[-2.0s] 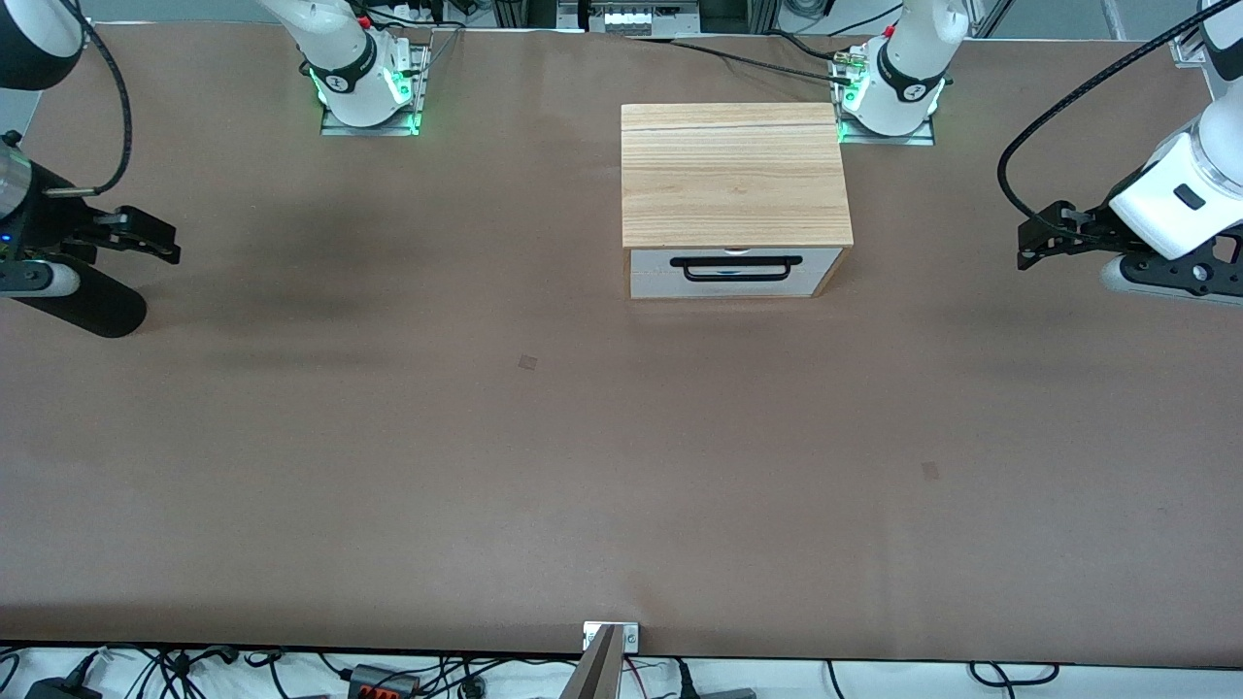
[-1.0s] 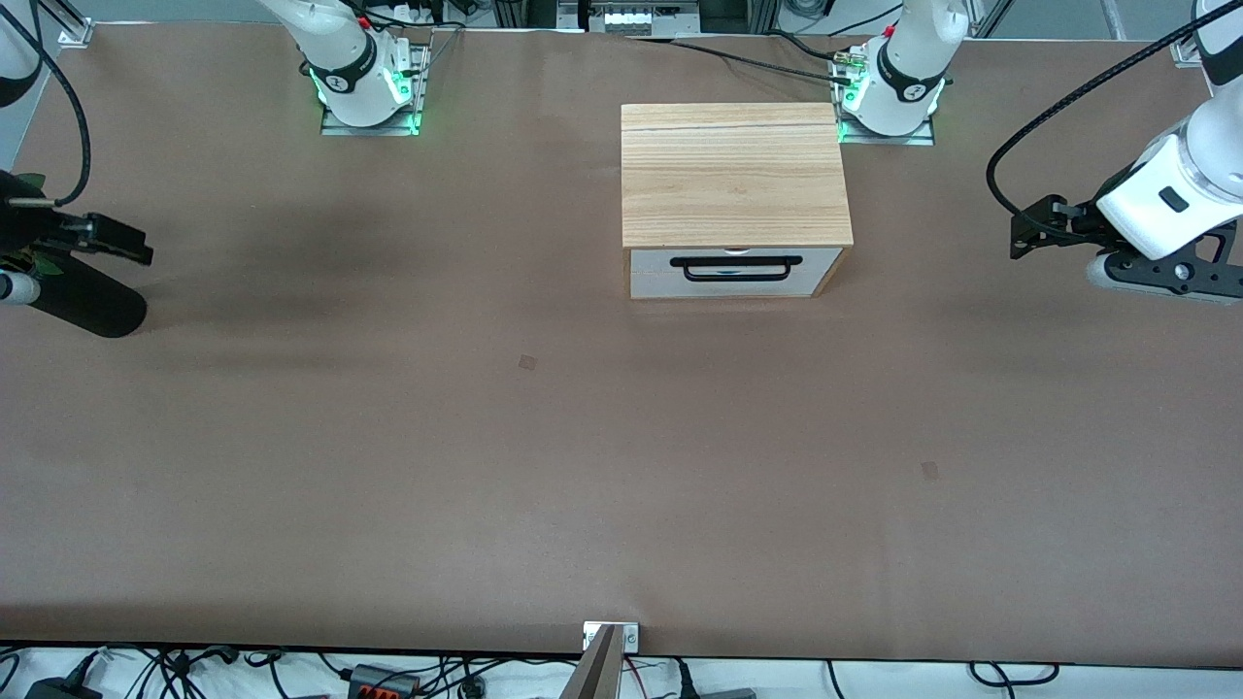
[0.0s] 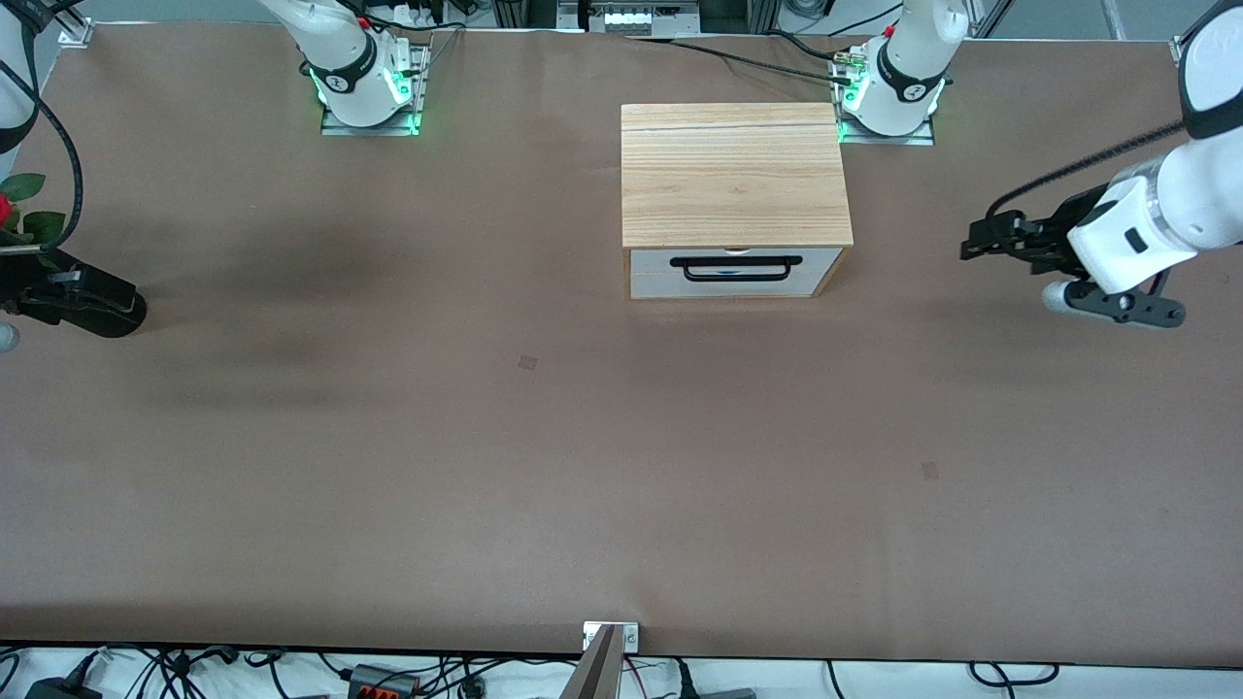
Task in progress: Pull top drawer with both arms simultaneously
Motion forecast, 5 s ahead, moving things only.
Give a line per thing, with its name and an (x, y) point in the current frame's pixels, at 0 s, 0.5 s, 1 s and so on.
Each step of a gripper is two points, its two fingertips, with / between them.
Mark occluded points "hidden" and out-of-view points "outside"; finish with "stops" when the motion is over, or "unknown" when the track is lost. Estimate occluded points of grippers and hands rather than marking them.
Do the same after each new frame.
robot's left gripper: (964, 252)/(1028, 266) (903, 262)/(948, 285) (863, 260)/(879, 289) (819, 269)/(814, 297) (798, 275)/(792, 294) (783, 271)/(779, 283) (777, 266)/(775, 271) stops
robot's right gripper: (60, 316)/(135, 315) (85, 310)/(158, 305) (310, 314)/(362, 293) (458, 355)/(481, 338) (603, 335)/(612, 309) (655, 324)/(662, 293) (686, 311)/(693, 280) (694, 287)/(700, 262) (693, 279)/(696, 261) stops

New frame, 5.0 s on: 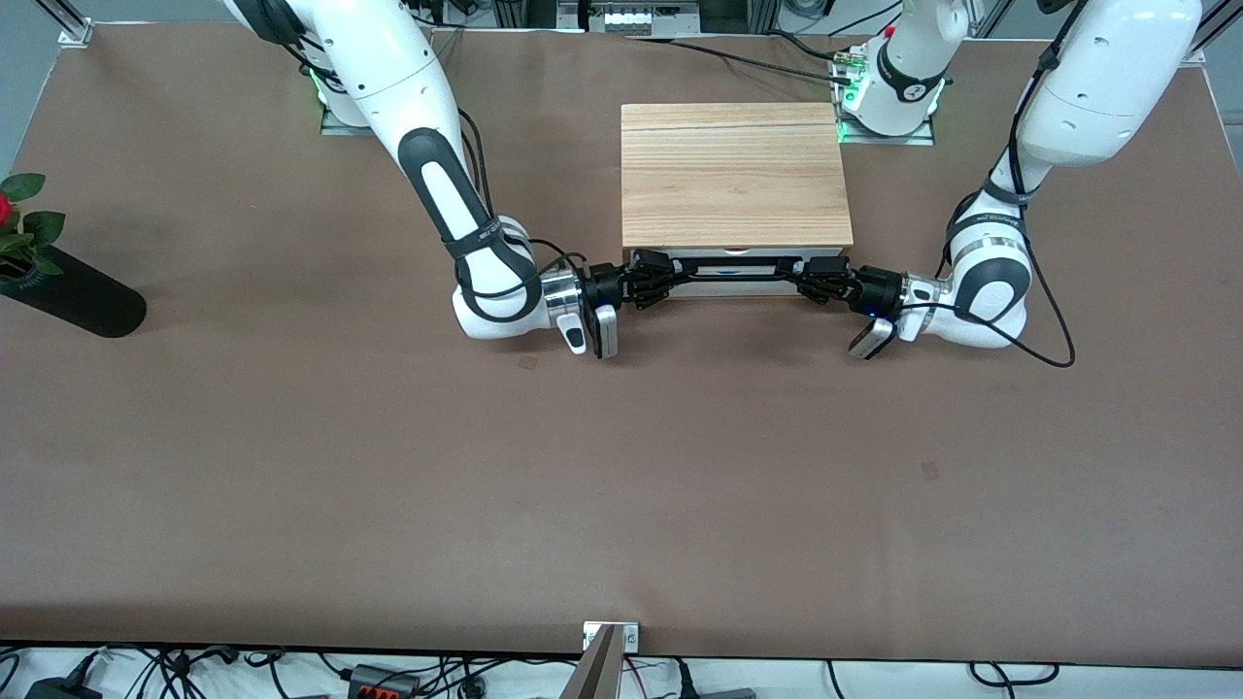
white-fronted wooden drawer with black handle: (734, 198) (734, 199) (734, 212) (734, 229) (733, 245) (732, 255) stops
robot's left gripper: (777, 266)/(775, 271) (777, 267)/(775, 271) (777, 278)/(775, 282) (780, 302)/(777, 306) (776, 326)/(773, 330) (784, 332)/(777, 342) (800, 334)/(787, 352) (830, 350)/(829, 371) (880, 357)/(907, 374) (922, 325)/(980, 340) (1037, 285)/(1118, 294)
robot's right gripper: (695, 273)/(696, 266) (695, 274)/(696, 267) (695, 284)/(696, 276) (696, 308)/(697, 301) (691, 330)/(692, 322) (683, 341)/(687, 323) (666, 355)/(671, 334) (616, 373)/(629, 365) (530, 386)/(552, 393) (372, 386)/(399, 397) (227, 387)/(269, 403)

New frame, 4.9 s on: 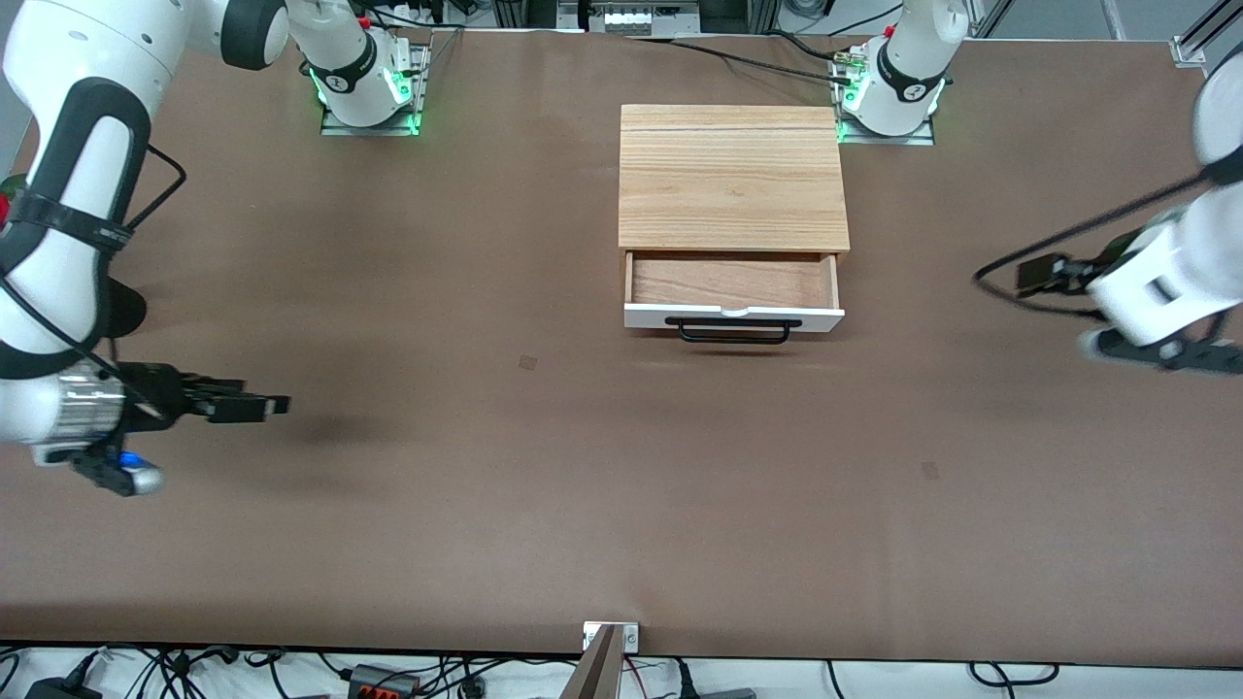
robot's left gripper: (1024, 289)/(1103, 299) (1041, 291)/(1118, 295) (1040, 267)/(1115, 269) (1041, 259)/(1118, 261) stops
robot's right gripper: (242, 387)/(283, 402) (147, 386)/(193, 408) (123, 363)/(191, 374) (93, 322)/(163, 324) (104, 298)/(182, 294) (81, 297)/(159, 297) (81, 300)/(157, 300) (93, 286)/(169, 284) stops

